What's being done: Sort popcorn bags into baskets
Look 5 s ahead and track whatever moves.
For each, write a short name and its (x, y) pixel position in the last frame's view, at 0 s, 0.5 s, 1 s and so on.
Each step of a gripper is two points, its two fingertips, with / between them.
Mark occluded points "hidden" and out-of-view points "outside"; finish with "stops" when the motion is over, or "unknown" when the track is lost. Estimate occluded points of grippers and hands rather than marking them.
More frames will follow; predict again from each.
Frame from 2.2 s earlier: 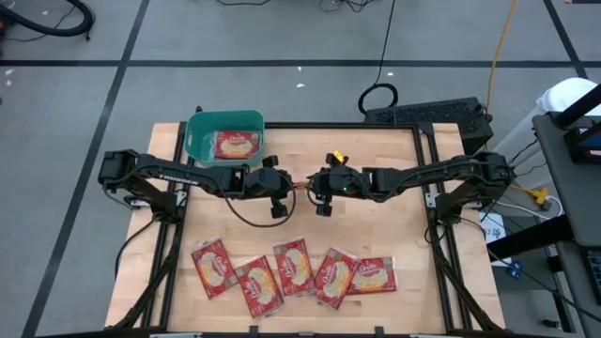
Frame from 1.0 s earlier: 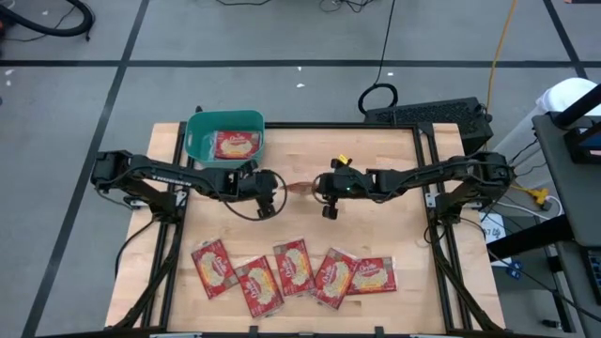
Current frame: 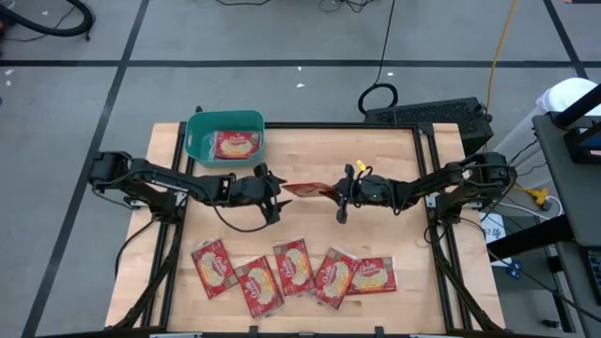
red popcorn bag: (307, 190) (309, 190) (309, 190) (310, 191) (310, 191) (315, 193) (313, 191) (294, 177) (247, 144) (235, 141) (235, 141)
robot's left gripper: (287, 182)/(291, 201) (292, 187)/(295, 201) (294, 183)/(296, 193) (294, 186)/(295, 196) (296, 187)/(297, 197) (296, 190)/(296, 196) (297, 192)/(297, 193) (274, 176)/(274, 177) (225, 143)/(225, 144) (215, 148)/(215, 150) (217, 149)/(218, 150)
robot's right gripper: (319, 191)/(319, 190) (320, 193)/(320, 193) (321, 195)/(321, 194) (321, 195)/(321, 194) (321, 195)/(321, 194) (326, 196)/(326, 196) (326, 196)/(327, 194) (330, 192)/(333, 183) (329, 200)/(331, 191) stops

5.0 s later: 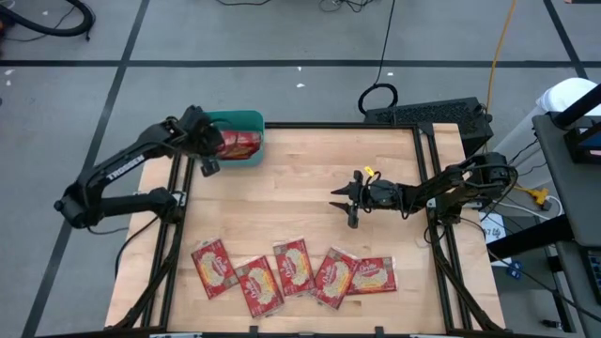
robot's left gripper: (217, 150)/(218, 151) (211, 135)/(215, 141) (218, 143)/(220, 146) (224, 142)/(229, 152) (230, 138)/(234, 147) (226, 136)/(229, 142) (230, 134)/(230, 134) (230, 128)/(230, 129) (224, 141)/(224, 142) (221, 147)/(221, 148) (223, 149)/(223, 151)

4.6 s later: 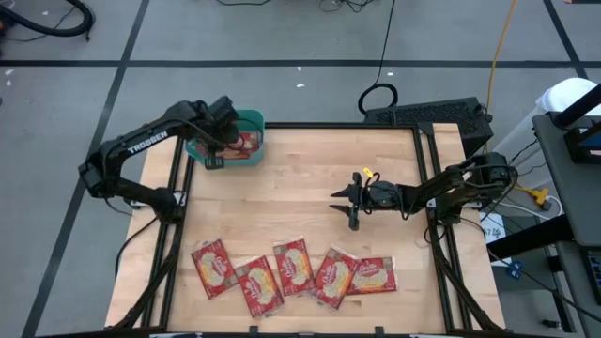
robot's left gripper: (220, 147)/(220, 147) (225, 145)/(225, 147) (228, 127)/(228, 130) (228, 111)/(232, 122) (232, 127)/(236, 135) (228, 130)/(233, 142) (232, 136)/(232, 137) (236, 143)/(237, 144) (237, 150)/(238, 153) (230, 143)/(235, 155) (245, 159)/(250, 167)

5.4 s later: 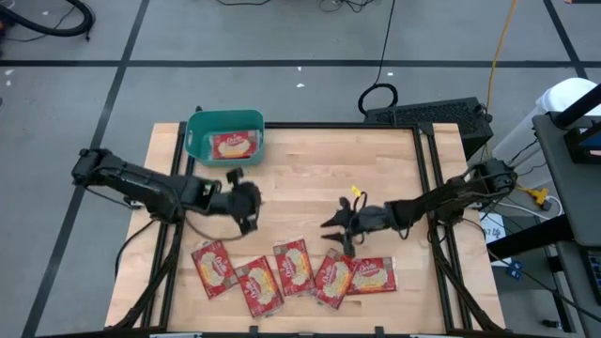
red popcorn bag: (294, 268) (294, 268) (294, 268) (296, 258) (292, 247) (287, 242) (287, 239) (288, 238) (290, 238) (291, 238) (291, 233)
robot's left gripper: (262, 194)/(264, 202) (279, 240)/(280, 249) (283, 252)/(284, 261) (284, 240)/(286, 248) (279, 221)/(281, 229) (270, 230)/(273, 238) (277, 241)/(279, 248) (276, 240)/(279, 247) (276, 237)/(278, 244) stops
robot's right gripper: (321, 236)/(321, 227) (314, 240)/(313, 230) (301, 248)/(300, 239) (301, 242)/(301, 229) (304, 234)/(304, 221) (291, 222)/(293, 209) (291, 225)/(294, 214) (290, 229)/(291, 222) (293, 229)/(292, 229) (304, 224)/(304, 223) (303, 229)/(306, 219)

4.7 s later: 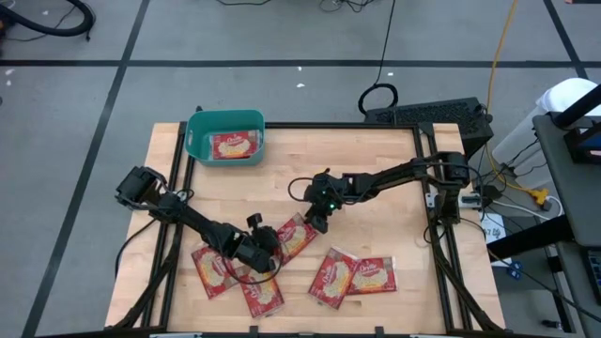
red popcorn bag: (292, 238) (291, 229) (290, 219) (288, 209) (296, 206) (309, 198) (316, 194) (318, 194) (319, 191) (318, 191) (301, 180)
robot's left gripper: (276, 235)/(278, 243) (276, 234)/(278, 241) (273, 223)/(275, 231) (274, 207)/(278, 215) (283, 193)/(291, 209) (287, 196)/(292, 208) (296, 196)/(299, 206) (294, 188)/(298, 198) (300, 186)/(304, 196) (306, 191)/(307, 192) (277, 173)/(277, 175)
robot's right gripper: (304, 223)/(305, 218) (300, 236)/(302, 227) (295, 223)/(295, 223) (299, 201)/(299, 201) (310, 202)/(310, 202) (320, 200)/(320, 200) (337, 188)/(337, 188) (337, 193)/(337, 193) (337, 192)/(337, 192) (338, 190)/(338, 190) (338, 179)/(341, 171)

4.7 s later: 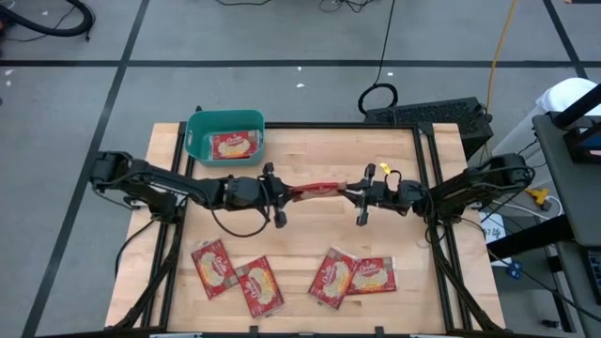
red popcorn bag: (317, 191) (290, 174) (262, 157) (234, 140) stops
robot's left gripper: (302, 190)/(302, 192) (247, 155)/(247, 157) (216, 141)/(218, 142) (221, 140)/(222, 142) (223, 140)/(224, 141) (209, 130)/(218, 136) (225, 130)/(234, 139) (238, 140)/(243, 144) (236, 145)/(239, 149) (248, 156)/(250, 161) (266, 186)/(268, 192)
robot's right gripper: (337, 189)/(337, 187) (338, 175)/(342, 166) (337, 179)/(340, 171) (336, 182)/(339, 174) (336, 183)/(339, 174) (336, 183)/(339, 175) (336, 183)/(339, 175) (336, 184)/(339, 176) (336, 184)/(339, 176) (335, 193)/(337, 185) (328, 224)/(329, 215)

